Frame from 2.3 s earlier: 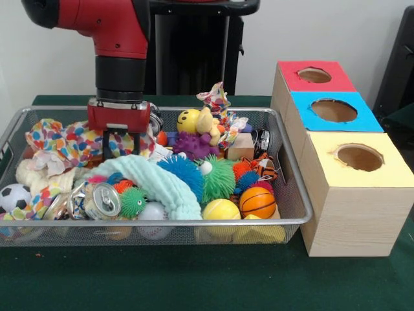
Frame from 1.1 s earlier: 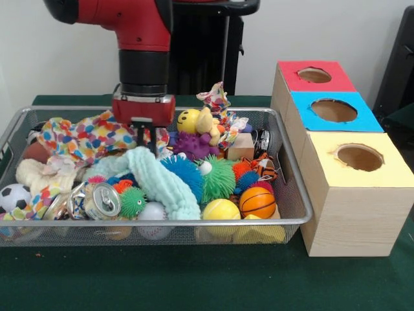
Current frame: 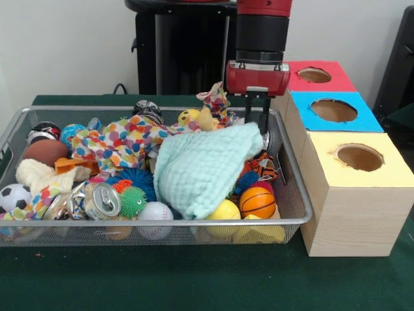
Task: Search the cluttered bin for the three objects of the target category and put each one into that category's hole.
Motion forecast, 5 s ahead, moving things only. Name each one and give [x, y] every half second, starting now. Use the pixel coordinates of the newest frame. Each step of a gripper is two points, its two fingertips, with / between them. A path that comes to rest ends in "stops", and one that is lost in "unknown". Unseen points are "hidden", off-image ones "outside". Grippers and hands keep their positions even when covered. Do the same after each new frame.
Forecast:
mint green cloth: [202, 168] [194, 174] [194, 174] [194, 174] [194, 174] [194, 174] [194, 174] [194, 174] [194, 174] stops
large crumpled polka-dot paper: [129, 141] [129, 141] [129, 141] [129, 141] [129, 141] [129, 143] [127, 147] [121, 148] [126, 147] [170, 133] [201, 123]
gripper: [255, 133]/[249, 132] [244, 132]/[220, 130] [183, 112]/[159, 107] [139, 101]/[116, 95] [140, 113]/[118, 107] [150, 125]/[129, 121] [155, 137]/[134, 135] [138, 144]/[135, 144] [142, 141]/[142, 141] [199, 131]/[199, 131] [242, 121]/[242, 121]

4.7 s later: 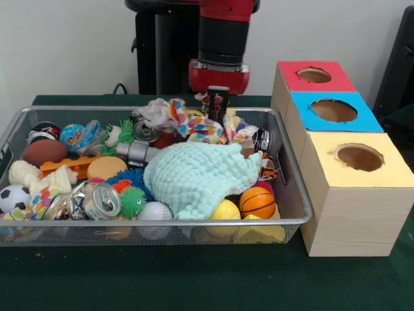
large crumpled polka-dot paper: [196, 124] [205, 123] [203, 124] [184, 128] [171, 131] stops
gripper: [210, 129]/[210, 129] [244, 120]/[244, 120] [245, 119]/[223, 116] [210, 104]/[187, 99] [186, 63]/[163, 56] [185, 50]/[161, 43] [163, 57]/[140, 50] [142, 59]/[120, 52] [141, 71]/[119, 65] [160, 88]/[138, 84] [148, 90]/[127, 86]

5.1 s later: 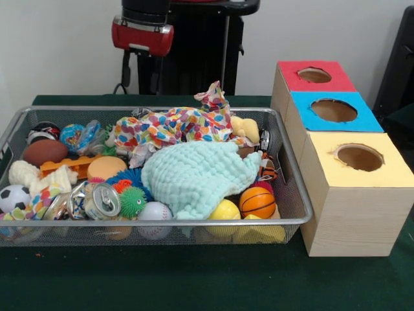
gripper: [148, 90]/[126, 86] [118, 89]/[97, 84] [121, 97]/[100, 94] [124, 105]/[105, 103] [117, 110]/[98, 108] [106, 114]/[86, 112] [98, 114]/[79, 111] [87, 101]/[67, 98] [85, 96]/[63, 93] [100, 98]/[78, 95] [114, 104]/[91, 101]

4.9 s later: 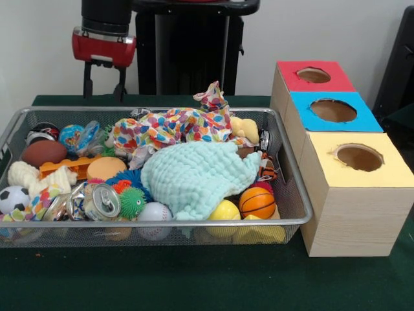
gripper: [111, 102]/[88, 99] [114, 105]/[91, 102] [111, 113]/[88, 110] [106, 121]/[82, 119] [100, 130]/[76, 127] [100, 139]/[77, 136] [109, 147]/[85, 145] [109, 148]/[85, 146] [91, 143]/[68, 140] [82, 139]/[59, 136] [87, 138]/[64, 135]

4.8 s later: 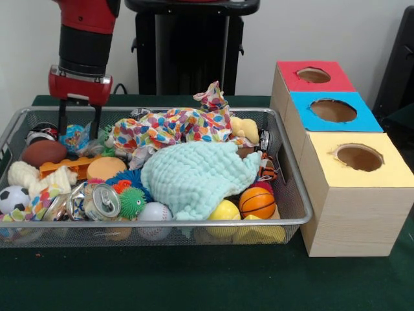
clear and blue plastic wrapper: [91, 140] [91, 141] [92, 142] [93, 143] [95, 143] [97, 142] [99, 142] [99, 140] [94, 122] [90, 94] [102, 69]
gripper: [87, 138]/[64, 135] [89, 137]/[66, 134] [94, 140]/[71, 138] [96, 143]/[74, 141] [100, 144]/[78, 143] [106, 144]/[84, 143] [100, 144]/[98, 143] [99, 142]/[97, 142] [88, 113]/[86, 112] [80, 79]/[78, 78] [98, 58]/[96, 57]

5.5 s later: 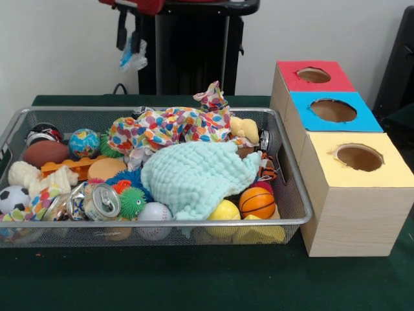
clear and blue plastic wrapper: [133, 54] [185, 47] [235, 45] [280, 45] [295, 53] [306, 59] [320, 62] [332, 68] [326, 79] [315, 84] [321, 84]
gripper: [132, 49]/[130, 48] [187, 42]/[185, 41] [247, 40]/[245, 40] [291, 42]/[289, 42] [305, 52]/[303, 52] [313, 57]/[311, 57] [330, 59]/[327, 59] [342, 67]/[340, 67] [334, 78]/[332, 77] [321, 84]/[318, 83] [330, 84]/[328, 84]

